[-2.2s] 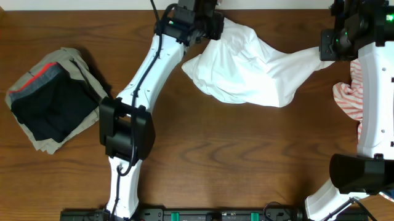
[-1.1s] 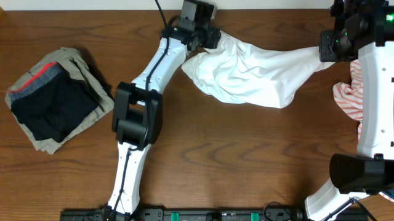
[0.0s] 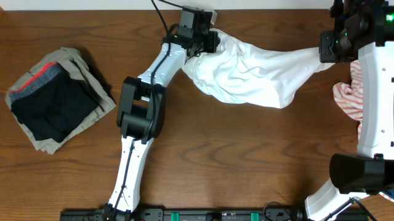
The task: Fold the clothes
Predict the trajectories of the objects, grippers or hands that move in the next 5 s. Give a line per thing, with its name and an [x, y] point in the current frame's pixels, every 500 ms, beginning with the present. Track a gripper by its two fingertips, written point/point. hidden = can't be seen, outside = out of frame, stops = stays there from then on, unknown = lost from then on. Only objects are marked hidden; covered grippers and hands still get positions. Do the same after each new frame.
robot's left gripper: [220, 39]/[220, 39] [214, 9]/[214, 9] outside [197, 23]/[209, 23] [212, 27]/[222, 26] [215, 32]/[226, 31] [225, 40]/[236, 40] [227, 36]/[227, 36] [229, 23]/[229, 23] [217, 4]/[217, 4] [192, 7]/[207, 9]
robot's right gripper: [333, 53]/[333, 53] [333, 51]/[333, 51] [344, 41]/[344, 41] [342, 42]/[342, 42] [338, 44]/[338, 44] [335, 46]/[335, 46] stops

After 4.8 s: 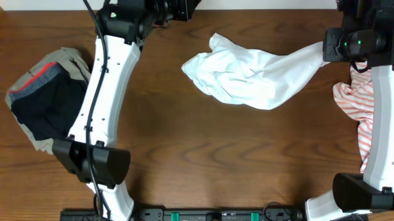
robot's left gripper: outside [197, 37]/[210, 36] [202, 49]/[213, 46] [209, 53]/[220, 49] [207, 64]/[218, 60] [210, 56]/[220, 52] [217, 61]/[227, 57] [210, 63]/[220, 59] [216, 66]/[226, 62] [226, 56]/[235, 52] [221, 65]/[231, 60]

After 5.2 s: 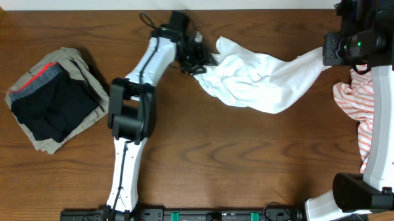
robot's left gripper: [207, 69]/[216, 63] [220, 72]/[230, 68] [225, 62]/[234, 58] [228, 58]/[237, 54] [234, 54]/[243, 52] [230, 59]/[242, 56] [234, 54]/[238, 54] [230, 58]/[239, 57] [238, 58]/[242, 57] [239, 61]/[240, 61] [228, 35]/[228, 35]

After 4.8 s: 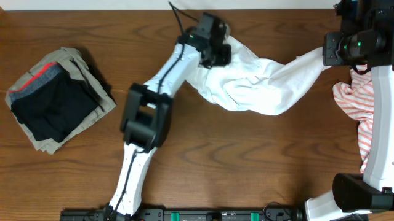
white t-shirt: [255, 80] [255, 71] [250, 67] [253, 61] [240, 83] [229, 66] [223, 60] [223, 69] [223, 80] [223, 91] [222, 98]
robot's left gripper: [230, 57]/[231, 57] [219, 30]/[220, 31] [210, 34]/[211, 34] outside [115, 2]/[116, 3] outside outside [134, 38]/[135, 38] [143, 77]/[144, 77] [150, 128]/[151, 128] [141, 123]/[142, 123]
robot's right gripper: [334, 50]/[334, 50] [334, 49]/[334, 49] [334, 47]/[334, 47] [355, 38]/[355, 38] [382, 23]/[382, 23] [327, 3]/[327, 3] outside [341, 49]/[341, 49] [321, 93]/[321, 93] [318, 131]/[318, 131] [318, 128]/[318, 128]

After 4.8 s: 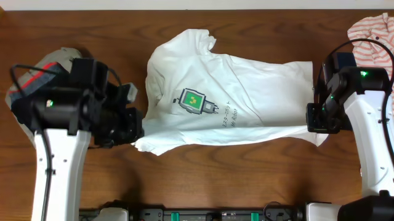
robot's left gripper: [144, 132]/[144, 132] [142, 103]/[142, 103] [149, 98]/[150, 97] [150, 89]/[151, 89] [146, 91]/[147, 91] [146, 90]/[147, 90] [146, 90]/[147, 89] [146, 90]/[147, 89] [146, 89]/[147, 89] [143, 80]/[144, 80] [146, 96]/[150, 96]
robot's right gripper: [318, 130]/[318, 130] [316, 117]/[317, 117] [310, 117]/[313, 117] [306, 121]/[311, 121] [294, 127]/[299, 127] [288, 121]/[295, 121] [295, 115]/[304, 116] [295, 113]/[306, 115] [297, 119]/[297, 119] [309, 117]/[309, 117] [309, 112]/[310, 113]

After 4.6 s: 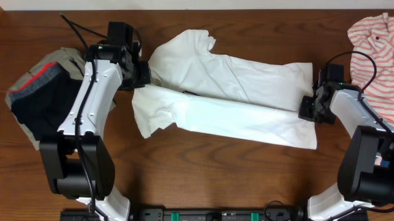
robot's left gripper: [143, 81]/[144, 81] [146, 97]/[152, 96] [138, 100]/[147, 98] [146, 131]/[155, 128] [147, 133]/[156, 131] [147, 133]/[156, 130] [143, 128]/[156, 124] [144, 136]/[156, 132] [145, 128]/[148, 127] [126, 126]/[129, 126] [122, 138]/[125, 137]
robot's right gripper: [309, 116]/[309, 116] [310, 111]/[311, 111] [305, 109]/[306, 109] [296, 118]/[297, 118] [313, 120]/[315, 120] [312, 110]/[313, 111] [293, 116]/[294, 116] [291, 123]/[292, 124] [291, 124]/[292, 125] [293, 126]/[294, 126] [296, 122]/[296, 122]

